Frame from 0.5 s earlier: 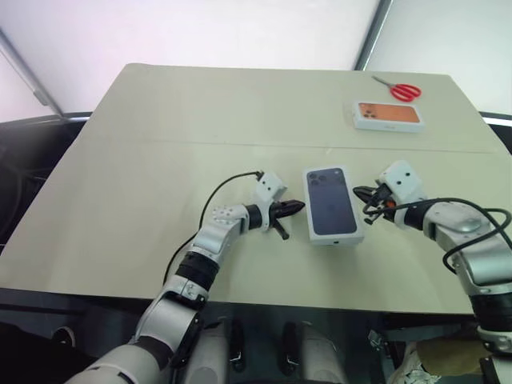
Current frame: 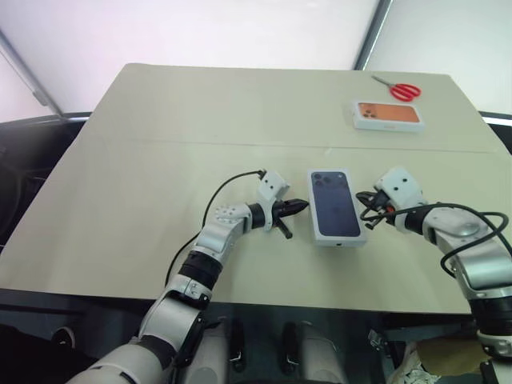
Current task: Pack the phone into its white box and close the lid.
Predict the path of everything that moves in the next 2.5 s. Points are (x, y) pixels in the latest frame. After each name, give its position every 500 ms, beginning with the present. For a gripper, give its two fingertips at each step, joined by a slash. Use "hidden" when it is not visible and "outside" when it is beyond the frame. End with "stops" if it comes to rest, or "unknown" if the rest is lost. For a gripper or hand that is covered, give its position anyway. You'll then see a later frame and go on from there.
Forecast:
left gripper: (308, 202)/(309, 204) (316, 184)/(317, 186) (312, 179)/(314, 184) (265, 172)/(275, 182) (219, 164)/(235, 180) (182, 167)/(202, 187)
right gripper: (355, 194)/(356, 196) (344, 176)/(345, 178) (334, 177)/(334, 183) (340, 174)/(335, 188) (347, 171)/(335, 194) (359, 166)/(343, 196)

